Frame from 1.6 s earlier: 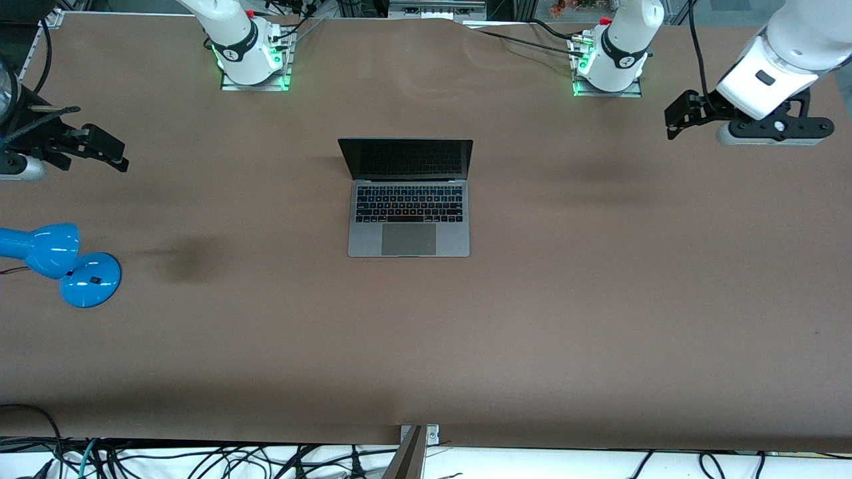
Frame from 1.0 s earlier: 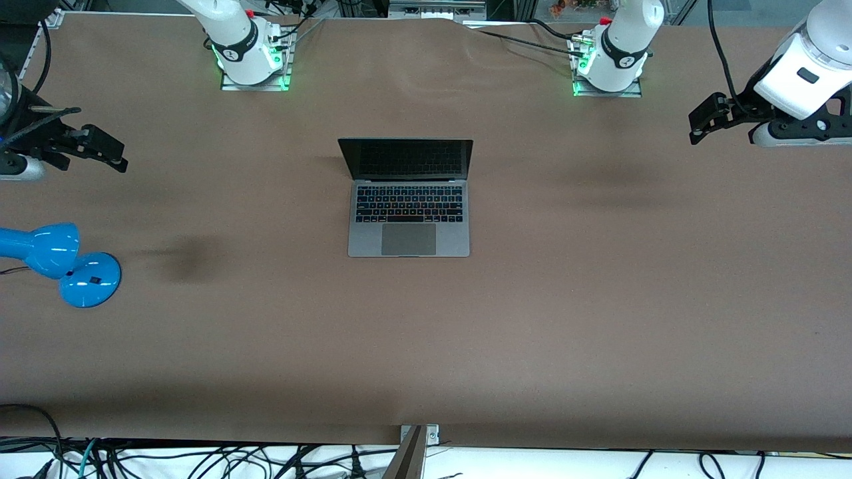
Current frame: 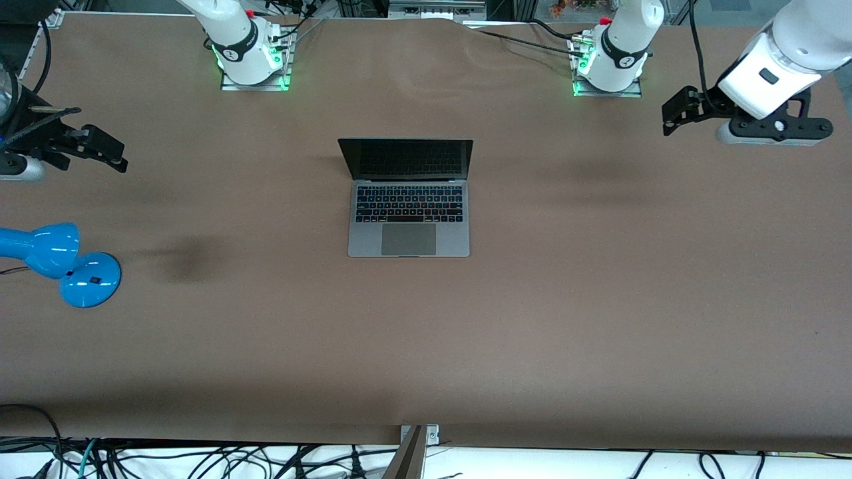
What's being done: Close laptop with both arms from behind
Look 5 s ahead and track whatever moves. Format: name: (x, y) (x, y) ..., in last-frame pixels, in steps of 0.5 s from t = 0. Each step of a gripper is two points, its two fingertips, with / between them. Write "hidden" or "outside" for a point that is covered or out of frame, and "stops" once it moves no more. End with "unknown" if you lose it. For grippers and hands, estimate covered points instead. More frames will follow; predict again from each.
grey laptop: (407, 198) (407, 198) (407, 198) (407, 198) (407, 198) (407, 198) (407, 198) (407, 198) (407, 201) (409, 209) (409, 216)
robot's left gripper: (666, 131)/(719, 132) (599, 125)/(650, 126) (529, 104)/(577, 103) (485, 91)/(530, 90) (453, 83)/(494, 81) (436, 95)/(472, 89) (444, 92)/(450, 91) (444, 106)/(444, 106) (448, 126)/(448, 126) (448, 142)/(448, 142) (450, 164)/(451, 164)
robot's right gripper: (69, 165)/(123, 168) (69, 165)/(123, 168) (69, 165)/(123, 168) (115, 169)/(167, 167) (214, 154)/(260, 147) (303, 123)/(314, 121) (332, 130)/(332, 130) (354, 129)/(354, 129) (359, 141)/(360, 141) (356, 161)/(356, 161) (356, 177)/(357, 177)

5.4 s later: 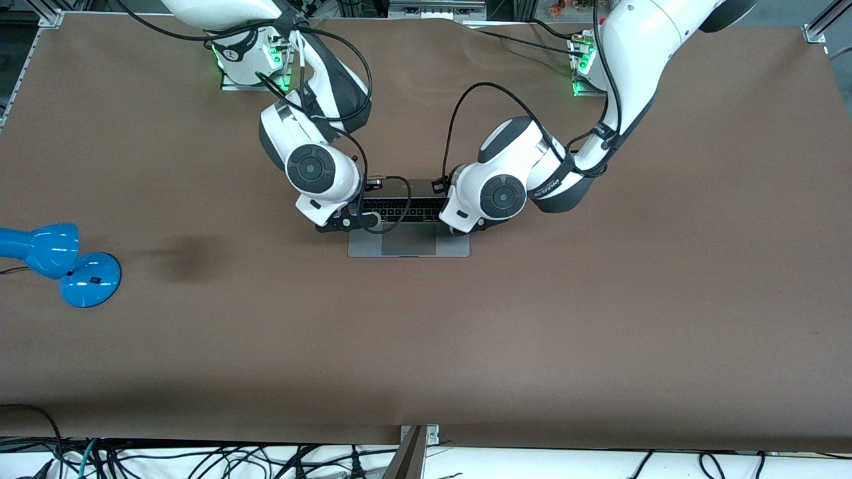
robot's left gripper: (451, 177)/(452, 177) (454, 192)/(454, 192) (454, 202)/(454, 202) (455, 213)/(455, 213) (454, 218)/(454, 218) (454, 219)/(454, 219) (451, 227)/(468, 221) (467, 212)/(504, 203) (515, 184)/(558, 181) (587, 158)/(636, 159) (672, 139)/(725, 144)
robot's right gripper: (358, 189)/(358, 189) (357, 205)/(358, 205) (358, 222)/(358, 222) (360, 235)/(360, 235) (359, 245)/(360, 244) (360, 251)/(363, 251) (314, 247)/(345, 247) (239, 244)/(280, 245) (180, 254)/(222, 256) (90, 230)/(140, 235) (62, 162)/(113, 167)

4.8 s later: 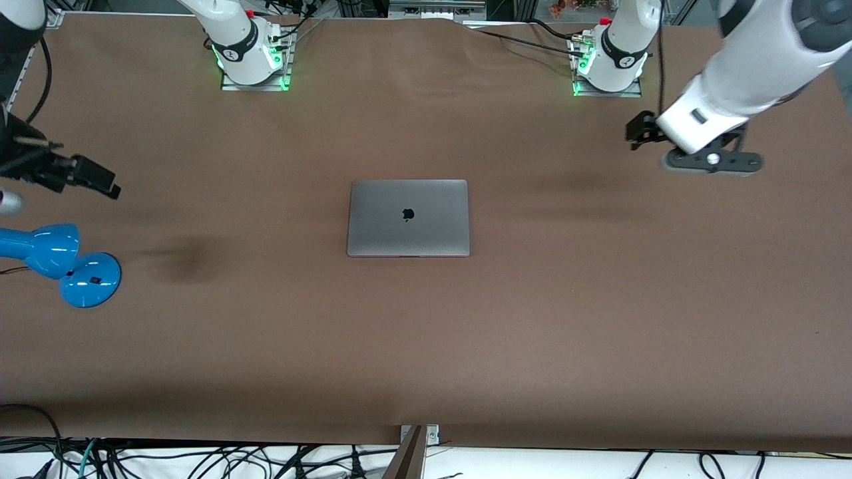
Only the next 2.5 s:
robot's left gripper: (633, 146)/(684, 149) (684, 136)/(737, 141) (675, 130)/(728, 134) (685, 131)/(739, 134) (680, 130)/(733, 134) (685, 129)/(741, 133)
robot's right gripper: (65, 189)/(116, 195) (59, 156)/(110, 160) (62, 162)/(115, 164) (69, 164)/(123, 165) (72, 170)/(125, 171) (75, 171)/(129, 171)

